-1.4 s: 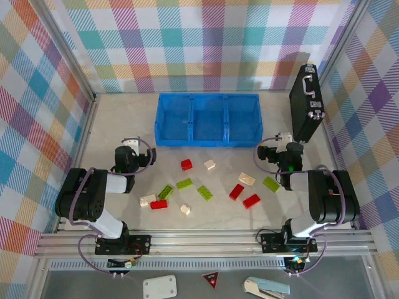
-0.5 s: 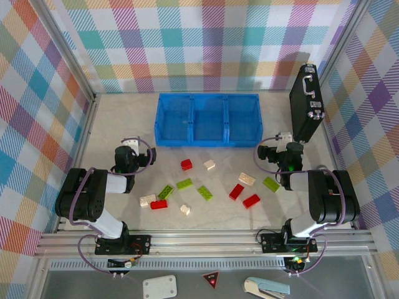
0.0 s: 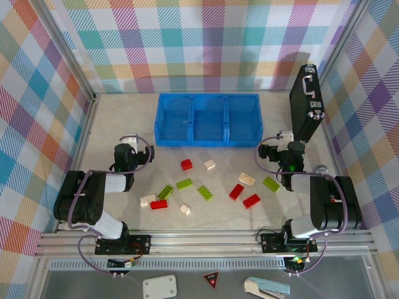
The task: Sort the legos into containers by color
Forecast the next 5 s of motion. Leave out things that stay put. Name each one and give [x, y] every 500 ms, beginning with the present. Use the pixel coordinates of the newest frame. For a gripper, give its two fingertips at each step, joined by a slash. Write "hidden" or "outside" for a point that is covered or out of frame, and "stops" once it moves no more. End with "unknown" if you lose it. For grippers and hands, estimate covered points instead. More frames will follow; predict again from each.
long red lego brick: [236, 191] [236, 191] [236, 191] [236, 191] [236, 191] [236, 191] [236, 191] [237, 192] [232, 181] [238, 154] [243, 134]
robot's left gripper: [128, 147]/[148, 146] [122, 138]/[144, 134] [124, 140]/[146, 135] [127, 145]/[149, 144] [120, 143]/[143, 142] stops
robot's right gripper: [263, 143]/[283, 142] [261, 146]/[281, 146] [261, 155]/[279, 160] [251, 174]/[267, 180] [241, 186]/[255, 194] [229, 188]/[242, 193] [231, 190]/[241, 195] [232, 192]/[240, 196] [230, 183]/[236, 184] [237, 156]/[243, 156] [240, 132]/[246, 132]

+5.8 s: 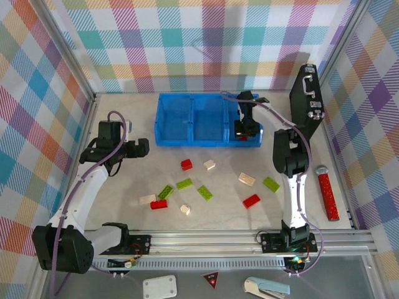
green lego brick: [166, 192] [166, 192] [166, 192] [166, 192] [166, 192] [166, 192] [166, 192] [166, 190] [168, 186] [179, 169] [195, 147]
robot's left gripper: [120, 145]/[143, 145] [120, 146]/[144, 145] [125, 149]/[147, 148] [141, 147]/[163, 147] [154, 161]/[174, 160] [156, 185]/[173, 185] [159, 191]/[173, 192] [162, 192]/[170, 193] [162, 190]/[169, 190] [175, 167]/[182, 168] [195, 143]/[202, 143]
robot's right gripper: [239, 137]/[246, 136] [239, 137]/[247, 137] [241, 134]/[250, 134] [242, 147]/[252, 147] [248, 166]/[258, 167] [251, 178]/[261, 179] stops

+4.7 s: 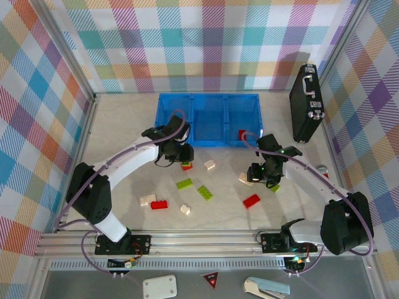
green lego brick: [186, 159] [200, 139] hidden hidden hidden [203, 133] stops
robot's left gripper: [183, 157]/[190, 157] [197, 137]/[203, 137] [202, 125]/[207, 126] [201, 129]/[207, 130] [200, 131]/[209, 132] [195, 134]/[204, 135] [182, 148]/[192, 149] [166, 166]/[177, 166] [144, 187]/[160, 185] [135, 200]/[154, 195] [139, 201]/[157, 196]
robot's right gripper: [251, 179]/[261, 180] [251, 179]/[261, 180] [251, 178]/[262, 179] [252, 178]/[262, 179] [252, 178]/[262, 179] [252, 179]/[262, 180] [251, 181]/[261, 182] [248, 184]/[258, 185] [247, 185]/[257, 185] stops

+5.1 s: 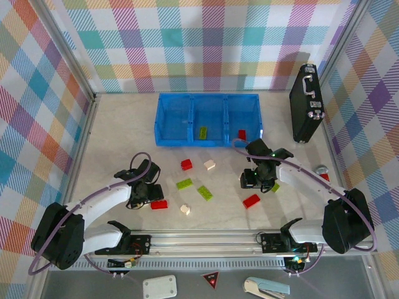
white lego brick: [148, 200] [148, 200] hidden hidden hidden [173, 134] [175, 137] stops
robot's left gripper: [140, 201]/[157, 196] [142, 201]/[156, 197] [145, 195]/[159, 191] [153, 172]/[167, 169] [163, 144]/[177, 143] [168, 133]/[181, 133] [169, 141]/[181, 141] [168, 141]/[182, 141] [163, 133]/[178, 132] [147, 141]/[163, 141] [142, 150]/[158, 152]
robot's right gripper: [245, 186]/[255, 186] [245, 186]/[255, 186] [245, 186]/[255, 186] [246, 186]/[256, 186] [248, 186]/[259, 186] [250, 186]/[261, 187] [250, 186]/[262, 187] [250, 186]/[261, 186] [250, 185]/[262, 185] [249, 180]/[265, 184] [242, 173]/[260, 184]

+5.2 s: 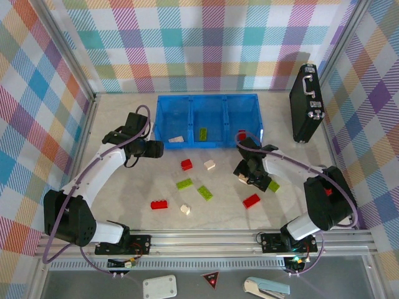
white lego brick: [247, 179] [247, 179] [246, 179] [238, 173] [229, 167] [223, 163] hidden hidden hidden hidden [172, 130]
robot's left gripper: [142, 148]/[158, 150] [142, 148]/[158, 149] [142, 148]/[158, 149] [141, 148]/[158, 149] [141, 148]/[158, 149] [135, 146]/[151, 146] [129, 142]/[146, 142] [129, 142]/[145, 141] [128, 142]/[145, 141] [129, 142]/[146, 142] [131, 143]/[148, 143]
robot's right gripper: [241, 175]/[259, 186] [242, 175]/[259, 185] [239, 176]/[256, 184] [239, 177]/[253, 184] [233, 171]/[246, 177] [204, 156]/[219, 159] [176, 145]/[189, 146] [162, 134]/[175, 134] [162, 135]/[177, 135] [164, 133]/[181, 132] [185, 152]/[201, 148]

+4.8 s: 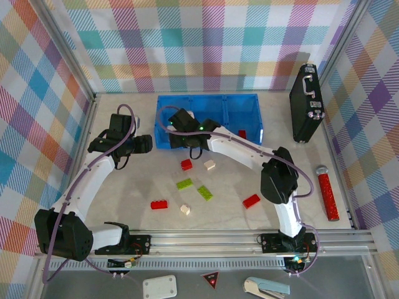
small red lego brick: [186, 164] [186, 164] [186, 164] [186, 164] [186, 164] [186, 164] [198, 160] [217, 153] [233, 145] [238, 133] [238, 132]
robot's right gripper: [175, 141]/[191, 138] [192, 160]/[208, 155] [188, 166]/[202, 162] [181, 164]/[194, 161] [181, 166]/[192, 163] [182, 166]/[191, 164] [183, 164]/[192, 162] [202, 156]/[212, 155] [230, 144]/[240, 145] [236, 129]/[245, 131] [233, 130]/[241, 132]

